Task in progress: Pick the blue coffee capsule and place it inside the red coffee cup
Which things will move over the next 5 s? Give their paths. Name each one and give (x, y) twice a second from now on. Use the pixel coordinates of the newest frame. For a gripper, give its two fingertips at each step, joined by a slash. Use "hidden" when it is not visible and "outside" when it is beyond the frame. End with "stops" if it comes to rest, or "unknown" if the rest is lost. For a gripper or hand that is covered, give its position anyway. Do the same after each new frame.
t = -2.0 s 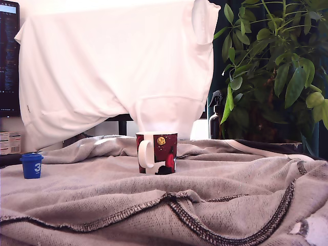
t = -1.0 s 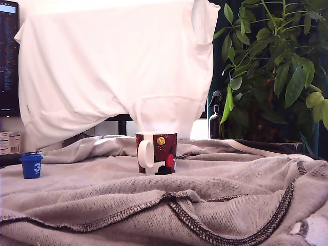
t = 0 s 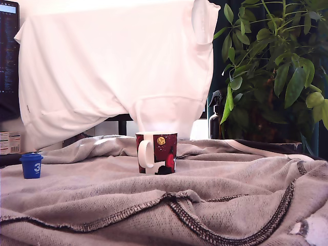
blue coffee capsule: (32, 166) (32, 166) hidden hidden hidden (36, 162) (68, 125) (126, 102) (125, 131) (122, 162) (116, 172)
gripper: outside/(17, 113) outside/(33, 161) (16, 167)/(52, 164) (27, 167)/(61, 164) (29, 176)/(55, 174) (38, 171)/(49, 170) (71, 133)/(80, 128) (133, 109)/(141, 103) (148, 110)/(157, 106) (147, 113)/(166, 105) (146, 120)/(164, 110)

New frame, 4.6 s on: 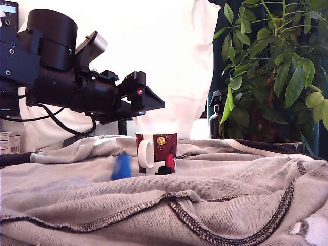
blue coffee capsule: (121, 169) (114, 173) (110, 176) (110, 176) (110, 176) (111, 176) (118, 165) (136, 116) (146, 103) (153, 112) (159, 114)
gripper: (147, 112)/(166, 104) (140, 124)/(157, 114) (114, 115)/(134, 97) (92, 144)/(118, 131) (103, 173)/(130, 159) (100, 192)/(128, 179) (112, 182)/(125, 176) (133, 124)/(144, 118) (145, 112)/(155, 106) (151, 120)/(161, 115) (159, 121)/(168, 115)

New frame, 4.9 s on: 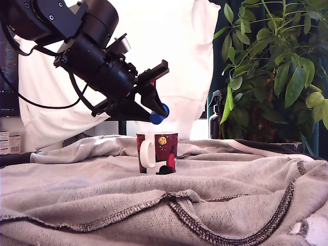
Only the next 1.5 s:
gripper: (158, 120)/(167, 115) (160, 125)/(173, 117) (131, 103)/(135, 102) (69, 84)/(70, 84)

